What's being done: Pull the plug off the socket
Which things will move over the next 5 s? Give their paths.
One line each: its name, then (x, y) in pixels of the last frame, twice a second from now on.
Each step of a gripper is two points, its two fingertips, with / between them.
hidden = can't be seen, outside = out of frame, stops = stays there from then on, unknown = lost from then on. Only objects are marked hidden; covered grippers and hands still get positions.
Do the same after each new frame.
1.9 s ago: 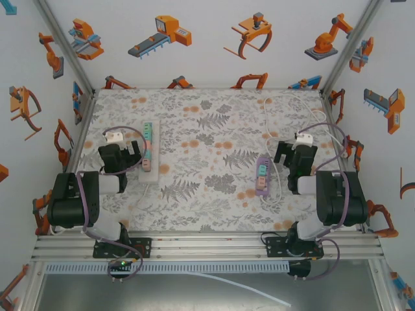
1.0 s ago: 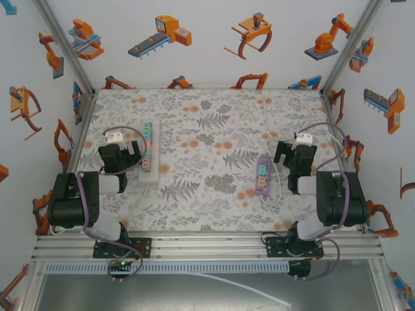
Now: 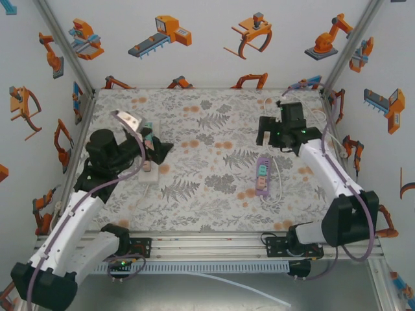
purple power strip: (263, 176) (255, 178) (248, 179) (241, 180) (226, 194) (215, 203) stops
pink plug: (261, 182) (257, 183) (253, 184) (249, 185) (238, 195) (230, 202) stops
teal plug: (263, 170) hidden hidden hidden hidden hidden hidden (215, 201) stops
robot's left gripper: (150, 122)/(170, 135) (206, 155)/(210, 181) (206, 153)/(211, 179) (194, 161)/(198, 188) (184, 178)/(185, 206) (181, 182)/(181, 209) (181, 174)/(188, 199) (180, 168)/(198, 174) (192, 183)/(201, 184) (196, 188)/(204, 189) (197, 188)/(205, 189)
robot's right gripper: (260, 129)/(282, 132) (255, 162)/(273, 165) (254, 167)/(265, 168) (234, 171)/(243, 166) (208, 198)/(211, 188) (205, 207)/(206, 195) (205, 201)/(207, 185) (226, 204)/(226, 190) (221, 206)/(221, 198) stops

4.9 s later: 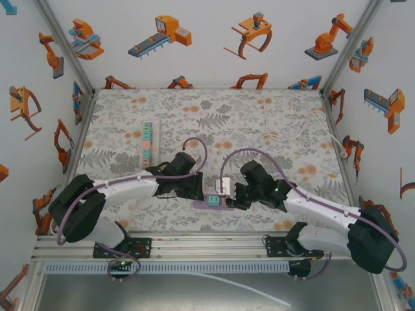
pink plug: (227, 201) (229, 201) (231, 201) (231, 198) (231, 187) (243, 168) (263, 166) (270, 190) (269, 190) (270, 190) hidden
robot's left gripper: (197, 188)/(205, 189) (198, 188)/(206, 189) (200, 187)/(208, 189) (200, 187)/(209, 188) (189, 189)/(199, 190) (186, 181)/(197, 185) (192, 175)/(201, 184) (191, 173)/(201, 183) (187, 171)/(199, 179) (184, 173)/(197, 177) (186, 176)/(199, 179)
robot's right gripper: (221, 204)/(221, 196) (222, 203)/(223, 196) (225, 203)/(226, 196) (225, 198)/(226, 190) (226, 190)/(228, 183) (238, 154)/(243, 152) (279, 157)/(283, 161) (277, 180)/(280, 185) (277, 180)/(283, 190) (258, 162)/(270, 164) (219, 193)/(224, 181)

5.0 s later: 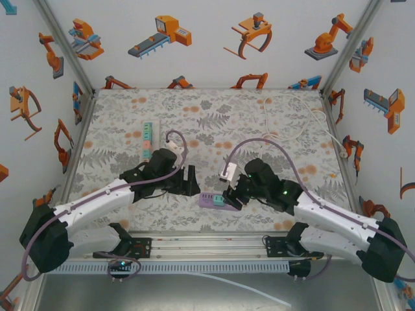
teal plug: (219, 200) (218, 201) (216, 202) (215, 203) (214, 201) (216, 192) (231, 175) (263, 160) (274, 173) (274, 175) (274, 178)
robot's left gripper: (186, 177)/(199, 179) (187, 180)/(200, 182) (194, 187)/(204, 188) (197, 190)/(206, 191) (197, 191)/(206, 192) (197, 191)/(206, 192) (192, 184)/(202, 187) (198, 177)/(206, 183) (197, 174)/(204, 181) (191, 172)/(200, 178) (173, 165)/(187, 170)
robot's right gripper: (218, 194)/(223, 182) (209, 202)/(211, 191) (208, 203)/(208, 196) (206, 203)/(207, 196) (205, 201)/(206, 194) (205, 196)/(206, 189) (228, 161)/(232, 157) (269, 147)/(273, 150) (281, 164)/(284, 169) (279, 167)/(283, 175) (289, 164)/(295, 174)

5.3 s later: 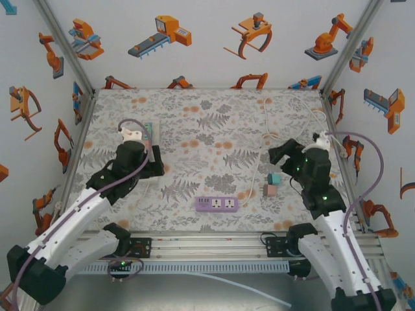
white power strip: (149, 151) (149, 151) (149, 151) (153, 152) (168, 153) (190, 160) (209, 172) stops
green plug: (147, 128) hidden hidden hidden hidden (205, 146) (229, 167) stops
teal plug: (147, 136) hidden hidden hidden hidden (196, 150) (218, 167) stops
robot's left gripper: (138, 155)/(159, 153) (136, 142)/(158, 139) (140, 141)/(161, 139) (145, 141)/(160, 139) (165, 139)/(179, 142) (202, 144)/(208, 157) (221, 165)/(223, 181) (222, 166)/(223, 181) (224, 153)/(226, 174) (196, 138)/(207, 157) (163, 144)/(179, 148)
robot's right gripper: (280, 142)/(294, 150) (252, 142)/(272, 144) (254, 144)/(274, 145) (255, 143)/(275, 145) (258, 143)/(278, 145) (261, 144)/(282, 146) (263, 146)/(284, 148) (262, 146)/(283, 149) (259, 146)/(280, 147) (240, 147)/(258, 138) (226, 174)/(230, 154)

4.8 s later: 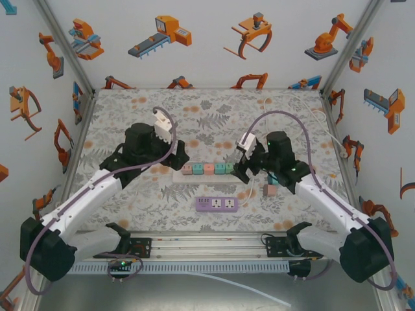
green plug: (230, 168) (230, 168) (230, 168) (230, 168) (230, 166) (231, 162) (235, 147) (254, 168) (261, 189) (262, 204) (263, 206)
robot's left gripper: (174, 138)/(189, 147) (159, 152)/(172, 150) (164, 153)/(175, 152) (171, 157)/(181, 156) (173, 157)/(183, 157) (173, 156)/(183, 157) (172, 145)/(182, 146) (188, 140)/(197, 147) (196, 167)/(202, 190) (194, 165)/(202, 190) (193, 163)/(202, 187)
robot's right gripper: (227, 165)/(237, 147) (224, 173)/(226, 157) (223, 171)/(223, 162) (222, 169)/(222, 163) (222, 167)/(222, 161) (222, 163)/(223, 157) (228, 143)/(232, 137) (259, 148)/(264, 150) (268, 183)/(272, 188) (267, 192)/(271, 196) (270, 191)/(278, 200)

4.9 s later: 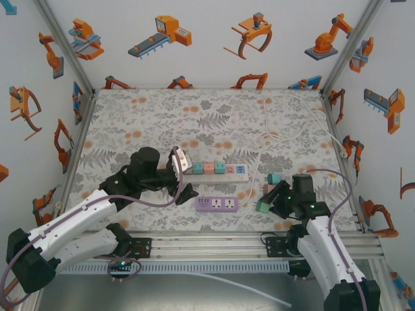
teal plug: (220, 168) (220, 168) (220, 168) (220, 168) (220, 168) (219, 168) (219, 168) (218, 168) (219, 168) (220, 167) (221, 159)
robot's left gripper: (194, 164)/(202, 187) (182, 155)/(197, 176) (155, 145)/(177, 151) (154, 150)/(170, 148) (164, 153)/(177, 151) (169, 158)/(180, 156) (172, 159)/(181, 158) (172, 158)/(180, 158) (173, 157)/(181, 158) (177, 157)/(185, 159) (176, 156)/(185, 158)
robot's right gripper: (269, 192)/(276, 200) (271, 167)/(282, 172) (231, 171)/(236, 158) (216, 174)/(217, 161) (211, 170)/(211, 161) (210, 169)/(210, 162) (209, 168)/(209, 161) (209, 168)/(209, 161) (209, 166)/(210, 160) (210, 165)/(211, 158) (212, 156)/(213, 149)

